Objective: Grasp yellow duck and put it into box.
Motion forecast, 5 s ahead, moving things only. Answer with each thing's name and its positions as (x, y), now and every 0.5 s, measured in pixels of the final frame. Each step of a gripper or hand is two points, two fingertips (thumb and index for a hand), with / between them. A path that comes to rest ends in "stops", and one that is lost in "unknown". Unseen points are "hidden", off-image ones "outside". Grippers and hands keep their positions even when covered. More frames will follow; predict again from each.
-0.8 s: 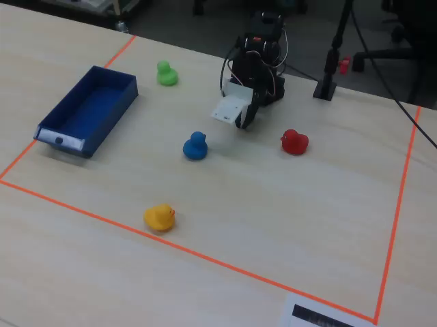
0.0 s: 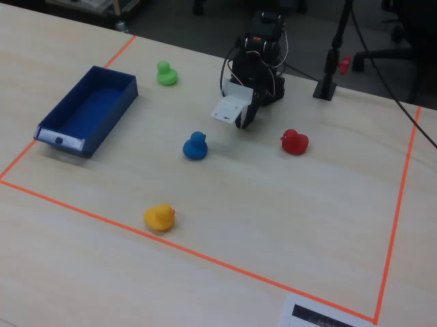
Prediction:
gripper: (241, 129)/(241, 129) (241, 129)/(241, 129) (241, 129)/(241, 129) (241, 129)/(241, 129) (241, 129)/(241, 129) (232, 131)/(232, 131) (211, 121)/(211, 121) (180, 159)/(185, 161) (171, 180)/(193, 189) (151, 196)/(175, 209) (148, 209)/(172, 223)

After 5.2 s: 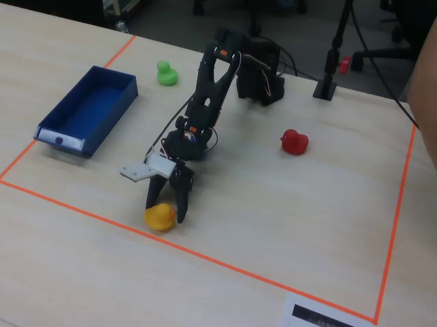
yellow rubber duck: (160, 217) (155, 219) (143, 180) (98, 98) (68, 82) (74, 105) (80, 120) (84, 127) (81, 129) stops
human hand: outside outside outside outside (436, 133)/(432, 140) (435, 156)/(429, 165) outside outside outside outside outside
gripper: (147, 215)/(171, 229) (145, 225)/(154, 230) (138, 198)/(141, 200) (77, 88)/(77, 89) (59, 86)/(57, 87) (71, 113)/(69, 115) (71, 115)/(60, 128) (61, 49)/(56, 48) (176, 94)/(176, 94) (238, 122)/(238, 122) (237, 130)/(237, 130)

